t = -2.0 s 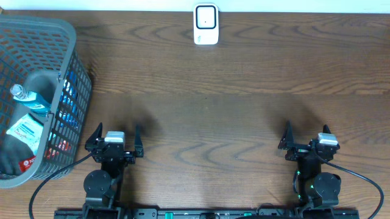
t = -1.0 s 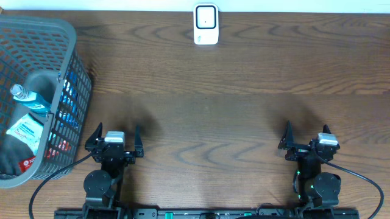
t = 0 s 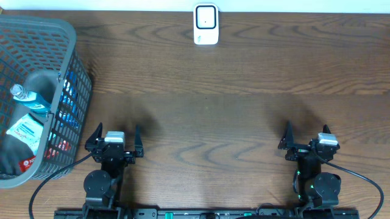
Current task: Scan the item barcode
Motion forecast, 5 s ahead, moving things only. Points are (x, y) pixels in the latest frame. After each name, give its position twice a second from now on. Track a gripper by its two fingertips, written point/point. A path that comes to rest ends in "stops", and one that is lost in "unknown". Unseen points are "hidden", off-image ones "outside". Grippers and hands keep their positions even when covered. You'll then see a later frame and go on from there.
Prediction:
robot's left gripper: (102, 124)/(136, 126) (102, 124)/(136, 126) (102, 124)/(136, 126) (111, 125)/(143, 129) (102, 125)/(137, 126) (87, 98)/(122, 84) (7, 102)/(30, 67) (4, 111)/(21, 80) (11, 109)/(27, 81) (21, 115)/(37, 89) (25, 109)/(33, 97)

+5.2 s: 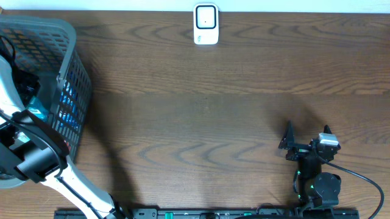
teal mouthwash bottle: (31, 103) (26, 95) (24, 74) (76, 78) (128, 83) (179, 87) (185, 87) (191, 87) stops
robot's left gripper: (26, 108)/(32, 99) (11, 97)/(17, 85) (7, 83)/(14, 69) (122, 69)/(136, 68) (162, 79)/(172, 86) (174, 77)/(183, 83) (187, 79)/(197, 88) (179, 77)/(199, 95) (145, 43)/(178, 61) outside/(23, 60) (16, 92)/(49, 76)

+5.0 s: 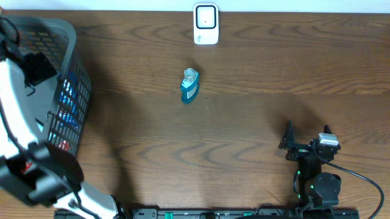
blue Oreo packet: (68, 100) (67, 100) (63, 99) (68, 89) (149, 74) (208, 79) (236, 114) stops
robot's left gripper: (16, 92)/(49, 76) (52, 105)/(80, 96) (70, 106)/(72, 105) (33, 85)/(35, 84) (92, 58)/(95, 57) (226, 88)/(228, 89) (234, 115)/(236, 116) (223, 100)/(247, 116) (61, 59)/(109, 53) outside/(16, 90) (1, 143)/(23, 114)

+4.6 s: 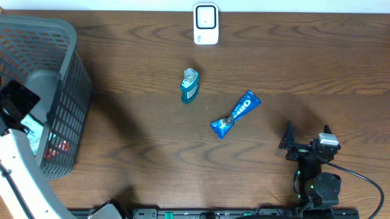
pale green wipes pack: (29, 133) (29, 133) (29, 133) (28, 133) (29, 126) (38, 96) (123, 92) (176, 108) (189, 125) (190, 129) (190, 129)
robot's left gripper: outside/(19, 99) (5, 144)/(27, 116) (18, 142)/(38, 117) (29, 141)/(41, 125) (14, 132)/(22, 121) (12, 101)/(24, 90) (126, 95)/(138, 94) (169, 115)/(181, 113) (183, 128)/(203, 125) (154, 104)/(188, 98) (4, 105)/(32, 69)

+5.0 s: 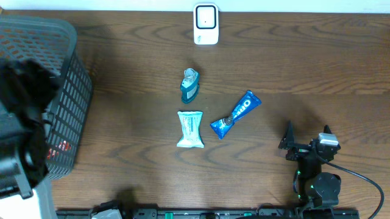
red coffee stick sachet: (44, 155) (44, 155) (44, 155) (46, 153) (48, 147) (23, 123) (24, 95) (114, 64) (225, 85) (243, 118) (246, 124)
grey plastic basket: (39, 100) (39, 100) (39, 100) (40, 100) (48, 96) stops
robot's left gripper: (4, 105)/(32, 69) (10, 151)/(9, 116) (38, 156)/(35, 133) (50, 163)/(45, 138) (42, 153)/(41, 150) (38, 145)/(38, 144) outside (120, 53)/(121, 53) (228, 79)/(229, 80) (245, 114)/(246, 114) (230, 105)/(256, 116)

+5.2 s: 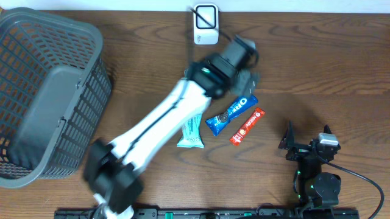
robot's left gripper: (221, 68)/(251, 80) outside (19, 11)/(85, 12) outside/(14, 136) outside/(3, 180) outside/(16, 202) outside/(36, 182) (33, 152)/(77, 137) (54, 141)/(95, 129) (55, 140)/(95, 128) (58, 143)/(97, 130)
robot's right gripper: (290, 121)/(324, 126) (290, 121)/(324, 126) (290, 121)/(324, 126) (290, 121)/(324, 126) (283, 119)/(317, 118) (261, 115)/(292, 104) (201, 90)/(227, 69) (182, 81)/(204, 60) (180, 84)/(201, 65) (180, 88)/(199, 70) (182, 86)/(194, 74)

